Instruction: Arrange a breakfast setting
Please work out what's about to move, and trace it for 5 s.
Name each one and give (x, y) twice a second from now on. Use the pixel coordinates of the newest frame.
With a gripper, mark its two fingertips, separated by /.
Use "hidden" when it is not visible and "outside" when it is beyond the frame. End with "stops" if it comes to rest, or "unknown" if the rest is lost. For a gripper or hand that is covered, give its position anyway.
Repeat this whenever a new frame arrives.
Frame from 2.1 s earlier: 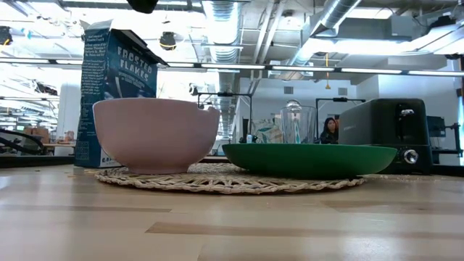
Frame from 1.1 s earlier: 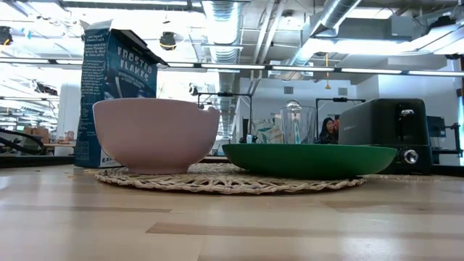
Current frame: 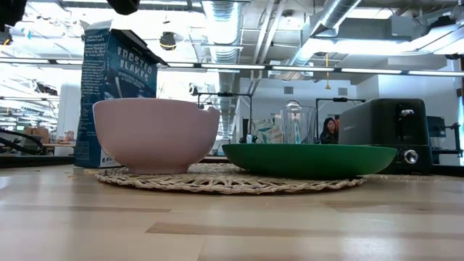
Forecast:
red apple: hidden hidden hidden hidden hidden hidden hidden hidden hidden (236, 34) (239, 73)
robot's left gripper: outside outside outside outside outside outside outside outside (155, 28)/outside (130, 63)/(59, 12) outside
robot's right gripper: outside outside outside outside outside outside outside outside outside (235, 26)/(245, 33) (236, 66)/(244, 66)

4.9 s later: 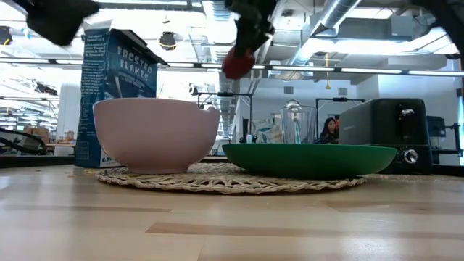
red apple: (238, 62) (242, 115) (241, 146) (238, 146) (233, 146) stops
robot's left gripper: (99, 7)/outside outside outside outside outside outside outside outside (108, 3)/outside (101, 15)/outside (119, 23)/outside
robot's right gripper: (236, 57)/(245, 58) (242, 108)/(247, 107) (242, 139)/(245, 138) (237, 137)/(241, 138) (233, 137)/(236, 138) (229, 136)/(233, 138) (228, 108)/(231, 114) (243, 59)/(245, 70) (269, 56)/(278, 66) (274, 49)/(285, 58) (295, 68)/(308, 77)

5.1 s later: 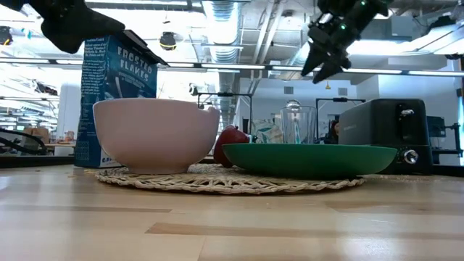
spoon with green and white handle: (297, 133) (297, 133) (297, 133) (297, 133) (296, 123) (296, 98) (292, 71) (270, 36) (232, 23) (222, 21) hidden
robot's left gripper: (123, 26)/outside (133, 34)/outside (134, 36)/outside (134, 36)/outside (134, 36)/outside (134, 36)/outside (151, 26)/outside (186, 31)/(205, 18) (216, 39)/(243, 34) (220, 35)/(236, 33) (228, 35)/(231, 35)
robot's right gripper: (300, 73)/(312, 81) (297, 90)/(309, 100) (286, 104)/(296, 112) (285, 104)/(290, 109) (287, 106)/(288, 107) (288, 92)/(289, 93) (291, 46)/(291, 47) (275, 1)/(275, 3) outside outside outside

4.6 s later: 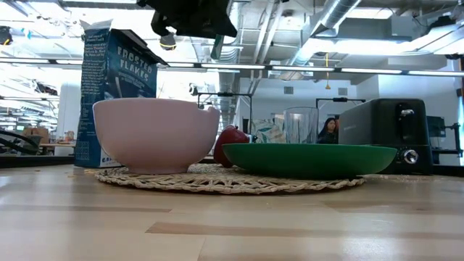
spoon with green and white handle: (221, 22) hidden hidden hidden (170, 1) (175, 1) (180, 3) (202, 16) (215, 30) (217, 40) (220, 50)
robot's left gripper: (222, 36)/(233, 34) (228, 34)/(230, 33) outside outside outside outside outside (218, 9)/outside (199, 25)/(199, 2) outside outside
robot's right gripper: outside outside outside outside outside outside outside outside outside outside (214, 4)/(215, 6)

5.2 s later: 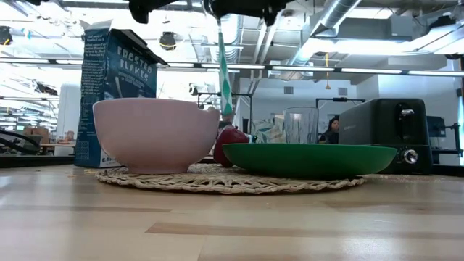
spoon with green and white handle: (222, 55) (210, 42) (206, 48) (203, 46) (156, 33) (98, 18) (50, 41) (24, 88) (30, 146) (39, 160) (45, 163)
robot's left gripper: outside outside outside outside outside outside (106, 18)/(106, 18) (56, 88)/(56, 88) (71, 139)/(71, 139) (86, 152)/(86, 152) (100, 149)/(100, 149)
robot's right gripper: (215, 8)/(216, 10) outside (201, 6)/(201, 8) (200, 1)/(201, 4) outside outside outside outside/(245, 1) outside/(242, 5) outside/(242, 6) (234, 11)/(234, 24)

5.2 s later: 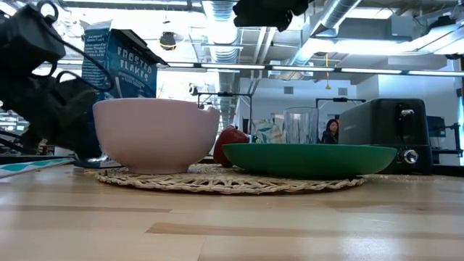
robot's left gripper: (99, 153)/(99, 153) (97, 158)/(100, 157) (93, 154)/(99, 153) (104, 92)/(104, 91) (130, 65)/(130, 65) (126, 50)/(126, 50) (114, 56)/(114, 56) (114, 64)/(114, 64) (116, 56)/(116, 56) stops
robot's right gripper: (235, 12)/(235, 25) (235, 13)/(235, 26) (236, 14)/(235, 27) (240, 10)/(239, 22) (259, 19)/(259, 21) (307, 23)/(305, 27) (341, 35)/(340, 38) (364, 49)/(362, 52) (365, 72)/(363, 74) stops

